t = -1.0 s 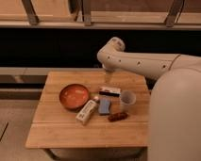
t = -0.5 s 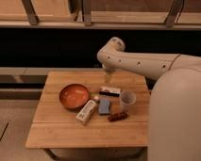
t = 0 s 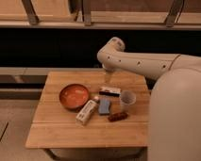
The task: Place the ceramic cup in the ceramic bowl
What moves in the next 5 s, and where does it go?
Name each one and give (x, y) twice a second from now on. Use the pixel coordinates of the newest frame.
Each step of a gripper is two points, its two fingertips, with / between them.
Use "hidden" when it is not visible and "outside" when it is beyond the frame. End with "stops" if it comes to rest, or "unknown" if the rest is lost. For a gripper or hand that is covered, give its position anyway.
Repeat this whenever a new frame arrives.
pale gray cup: (127, 101) (127, 101) (127, 101) (127, 101) (127, 101) (127, 101) (127, 101) (127, 101) (124, 101) (122, 96) (118, 83)
robot's right gripper: (106, 82)/(110, 63) (106, 82)/(110, 63) (106, 82)/(110, 63) (107, 82)/(111, 63) (112, 87)/(117, 69) (121, 93)/(128, 76) (126, 94)/(134, 77) (122, 99)/(129, 82) (123, 98)/(126, 90) (124, 91)/(124, 90) (119, 78)/(119, 77)

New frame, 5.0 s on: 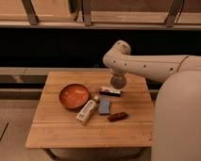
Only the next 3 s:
pale gray cup: (118, 83) (101, 77) (84, 83) (73, 91) stops
robot's right gripper: (119, 78)/(119, 77) (101, 71)/(101, 70) (82, 78)/(82, 77) (70, 86)/(70, 85) (73, 90)/(72, 86) (74, 94)/(70, 82) (75, 96)/(70, 80)

